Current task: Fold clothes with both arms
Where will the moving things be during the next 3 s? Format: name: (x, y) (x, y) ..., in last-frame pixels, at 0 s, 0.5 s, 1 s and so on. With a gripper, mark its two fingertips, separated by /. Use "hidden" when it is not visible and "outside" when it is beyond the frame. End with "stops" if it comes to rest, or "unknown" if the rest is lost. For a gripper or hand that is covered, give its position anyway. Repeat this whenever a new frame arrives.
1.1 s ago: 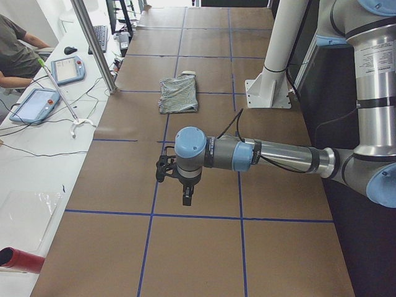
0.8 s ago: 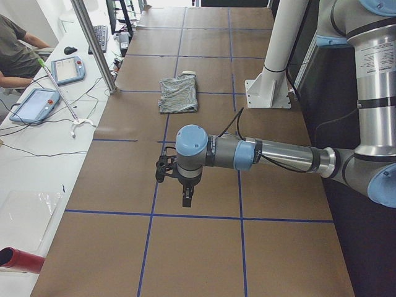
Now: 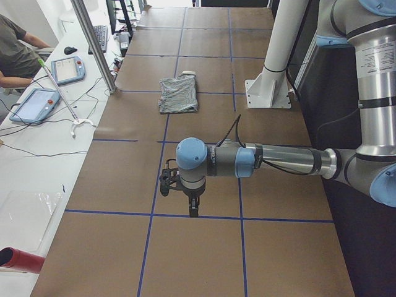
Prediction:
robot's left gripper: (194, 212)/(195, 190) (195, 218)/(196, 195) (196, 220)/(196, 197) (196, 221)/(196, 199) (194, 216)/(194, 194) (191, 218)/(192, 195) (186, 217)/(188, 195)

